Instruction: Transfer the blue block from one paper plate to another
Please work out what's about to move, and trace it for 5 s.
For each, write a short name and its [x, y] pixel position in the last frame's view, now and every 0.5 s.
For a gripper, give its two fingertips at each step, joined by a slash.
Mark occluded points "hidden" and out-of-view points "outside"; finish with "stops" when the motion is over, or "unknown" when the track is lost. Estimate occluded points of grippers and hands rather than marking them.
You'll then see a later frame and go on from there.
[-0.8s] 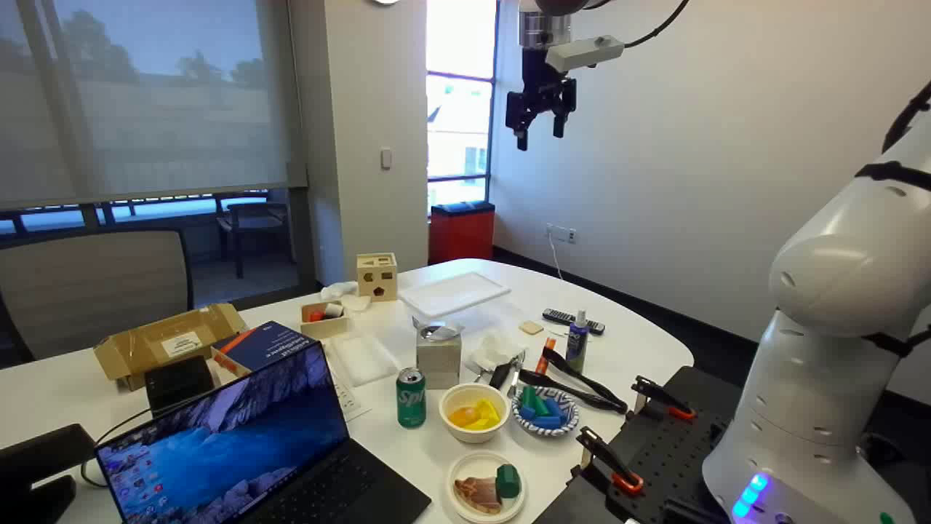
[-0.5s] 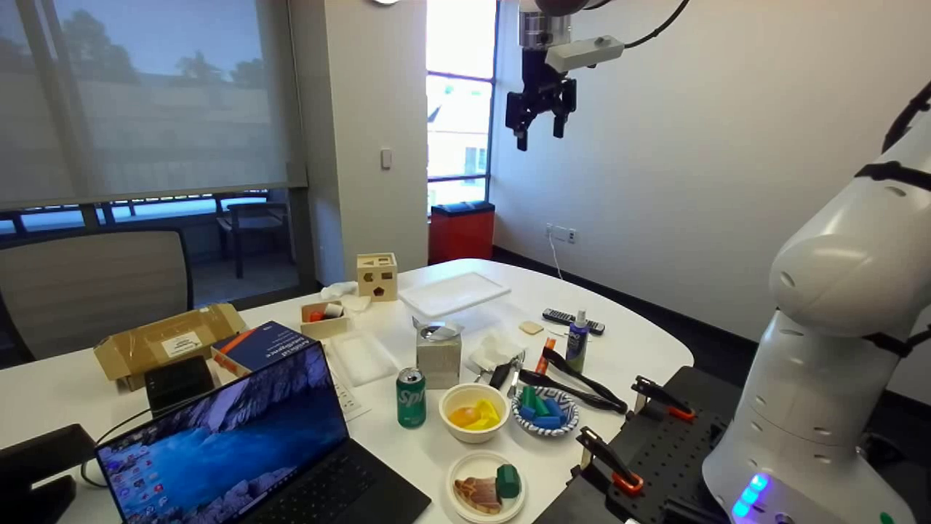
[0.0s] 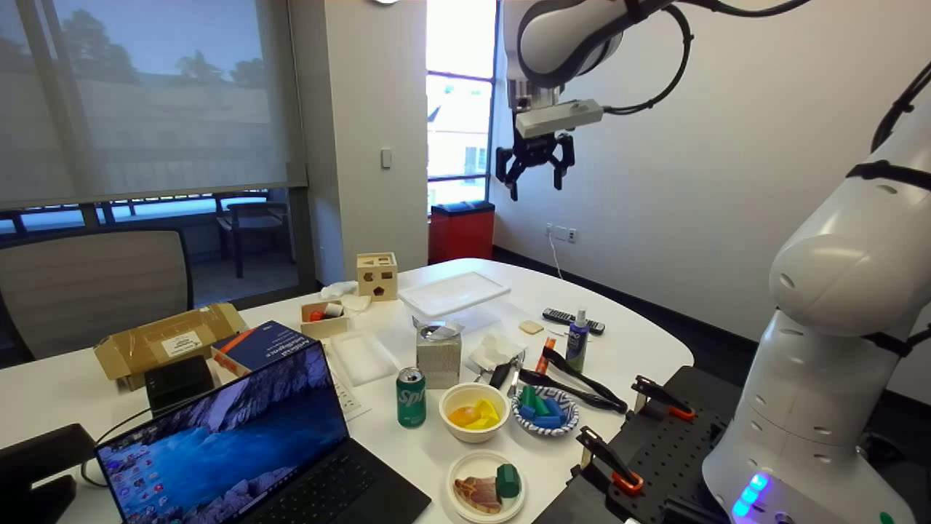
blue block: [551, 408] [551, 408] [551, 408] [551, 408] [551, 408] [551, 408] [549, 408] [539, 398] [524, 391] [505, 404] [486, 418]
gripper: [554, 189]/[515, 199] [547, 289]/[505, 288] [546, 348]/[510, 335] [542, 383]/[509, 364] [543, 410]/[512, 389] [545, 420]/[513, 400] [533, 418]/[518, 408] [534, 411]/[522, 403] [526, 387]/[513, 380] [487, 403]/[471, 396] [493, 438]/[477, 433]

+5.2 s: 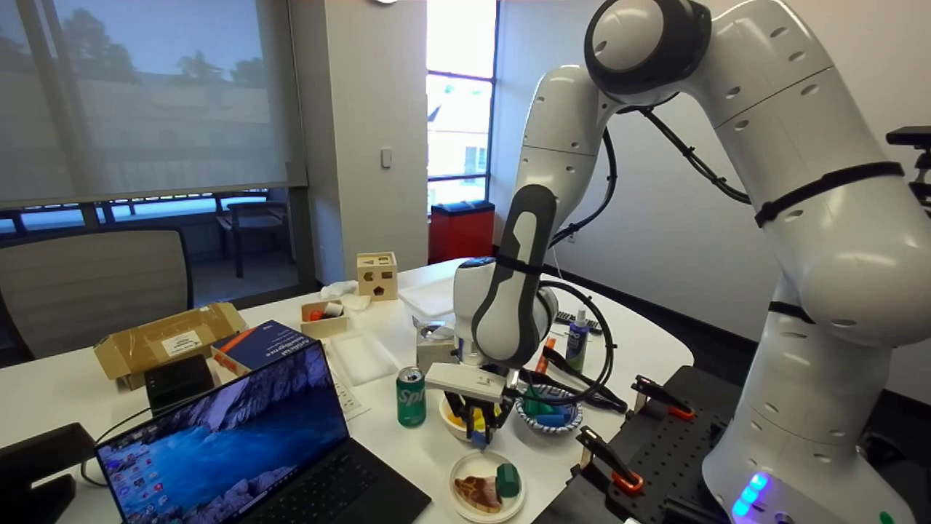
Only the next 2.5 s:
blue block: [479, 424] [481, 443] [484, 462] stops
gripper: [487, 439]/[471, 435] [485, 449]/[469, 445] [489, 453]/[463, 449] [500, 440]/[460, 432] [487, 388]/[448, 379] [491, 348]/[451, 340]

